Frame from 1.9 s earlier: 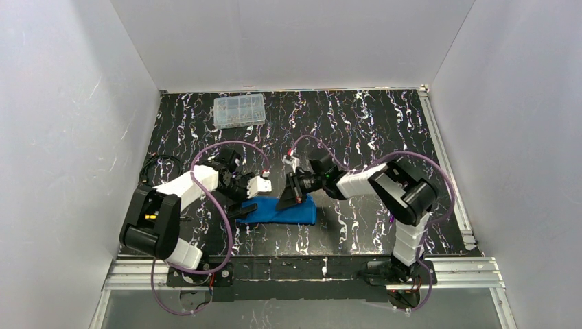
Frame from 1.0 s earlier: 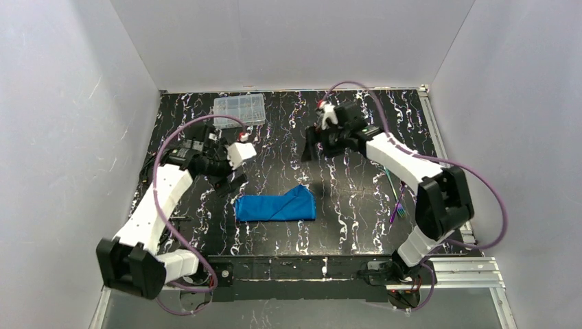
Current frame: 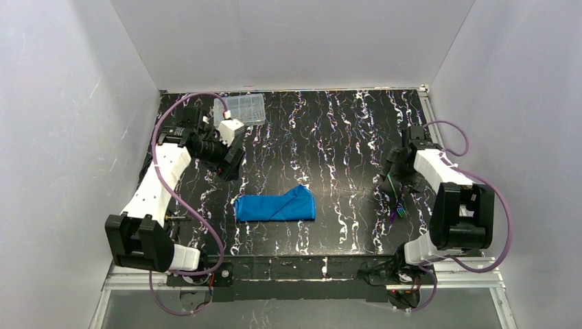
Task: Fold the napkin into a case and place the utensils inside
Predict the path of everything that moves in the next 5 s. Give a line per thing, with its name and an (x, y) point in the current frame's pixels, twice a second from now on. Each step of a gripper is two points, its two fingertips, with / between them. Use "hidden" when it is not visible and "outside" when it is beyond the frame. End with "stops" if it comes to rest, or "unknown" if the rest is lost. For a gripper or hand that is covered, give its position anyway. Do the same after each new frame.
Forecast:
purple spoon: (400, 196) (382, 192) (364, 187) (352, 183) (351, 181) (351, 180) (340, 168) (309, 148) (288, 143) (284, 153) (287, 175)
iridescent green fork: (395, 193) (379, 189) (364, 185) (353, 181) stops
left gripper: (238, 171)/(226, 180) (236, 171)/(223, 180) (233, 170)/(221, 179) (231, 170)/(219, 179) (230, 171)/(218, 180) (229, 171)/(217, 180) (243, 175)/(228, 182) (275, 184)/(254, 188) (280, 182)/(262, 184) (268, 185)/(259, 188) (263, 201)/(257, 205)
right gripper: (383, 175)/(401, 184) (368, 181)/(385, 187) (352, 187)/(370, 191) (343, 188)/(359, 191) (347, 176)/(358, 180) (350, 167)/(358, 170) (342, 153)/(349, 157) (315, 138)/(321, 143) (291, 137)/(297, 143) (289, 141)/(298, 146) (303, 150)/(314, 155)

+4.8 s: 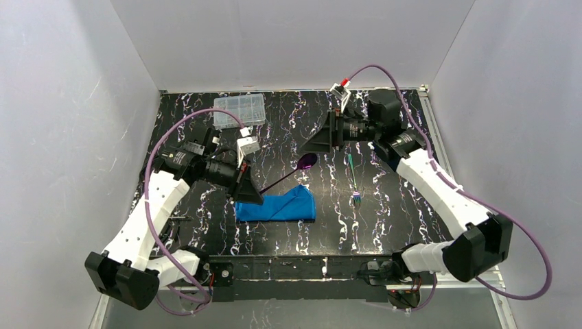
purple spoon: (287, 175) (287, 177) (287, 180) (304, 203) (310, 210) (309, 209) (307, 208) (304, 207) (297, 208) (288, 206) (282, 205)
left gripper: (263, 200)/(257, 204) (262, 204)/(257, 207) (262, 206)/(257, 209) (249, 203)/(240, 203) (248, 202)/(239, 201) (246, 203)/(238, 201) stops
right gripper: (303, 148)/(314, 153) (304, 155)/(313, 159) (306, 162)/(313, 166) (325, 190)/(329, 193) (332, 199)/(335, 203) (332, 201)/(336, 204) (330, 202)/(334, 206) (327, 203)/(331, 207) (320, 204)/(324, 209) (312, 202)/(315, 206) (306, 200)/(310, 204)

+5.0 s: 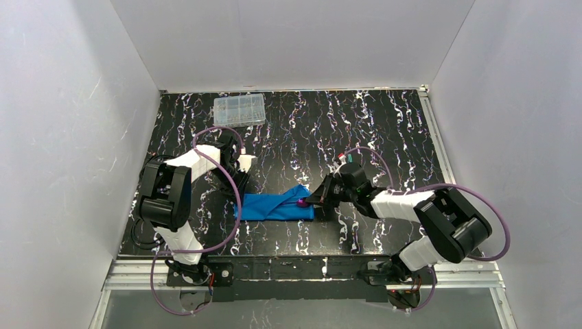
iridescent green fork: (354, 179) hidden (354, 179) (354, 179) (353, 178) (361, 175) (344, 151) (308, 156) (277, 190) (267, 203) (264, 206)
left gripper: (242, 204)/(236, 201) (242, 204)/(236, 201) (243, 205)/(233, 201) (247, 207)/(227, 200) (239, 190)/(221, 185) (236, 189)/(219, 185) (241, 180)/(222, 177) (241, 177)/(221, 171) (238, 176)/(218, 170) (238, 187)/(219, 181) (239, 199)/(221, 193)
right gripper: (306, 200)/(309, 204) (303, 192)/(321, 200) (330, 190)/(350, 199) (347, 195)/(363, 210) (347, 195)/(357, 206) (357, 199)/(362, 205) (348, 177)/(352, 181) (325, 180)/(330, 183) (303, 203)/(308, 205) (298, 211)/(302, 212) (294, 211)/(298, 213)

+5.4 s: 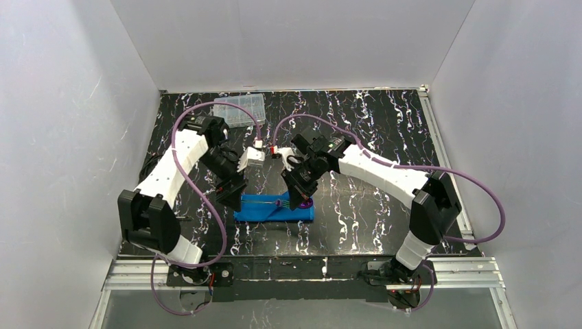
iridescent green fork: (265, 203) (265, 195) (264, 194) (267, 187) (270, 182) (271, 180) (284, 183) (307, 197) (315, 211) (312, 210) (298, 209)
left gripper: (240, 210)/(224, 203) (240, 202)/(232, 199) (242, 202)/(235, 199) (252, 196)/(246, 195) (252, 194)/(247, 193) (254, 194)/(249, 192) (250, 197)/(244, 194) (241, 203)/(235, 200) stops
right gripper: (290, 207)/(295, 209) (288, 201)/(293, 202) (290, 196)/(295, 196) (286, 185)/(295, 187) (296, 176)/(305, 179) (295, 173)/(301, 177) (306, 179)/(311, 181) (332, 193)/(336, 196) (339, 206)/(344, 209) (336, 206)/(340, 210) (323, 206)/(327, 209)

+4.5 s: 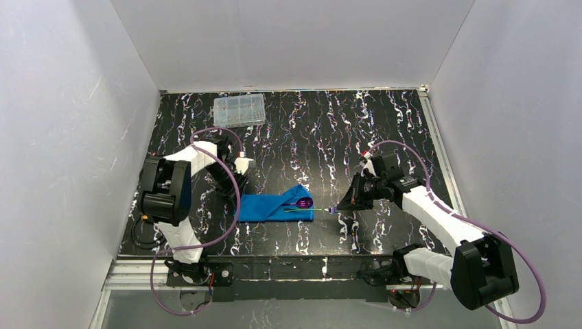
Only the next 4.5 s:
iridescent green fork: (313, 210) (299, 209) (289, 207) stops
left gripper: (240, 202)/(235, 199) (240, 201)/(235, 198) (240, 201)/(235, 198) (240, 201)/(235, 198) (240, 201)/(235, 198) (235, 193)/(220, 189) (230, 183)/(215, 186) (226, 185)/(213, 192) (229, 184)/(215, 191) (227, 177)/(213, 185)
right gripper: (336, 206)/(341, 210) (324, 206)/(328, 209) (313, 205)/(317, 207) (306, 203)/(313, 207) (300, 200)/(314, 207) (310, 191)/(330, 195) (356, 179)/(374, 187) (374, 166)/(393, 174) (374, 178)/(392, 184) (371, 177)/(389, 183)

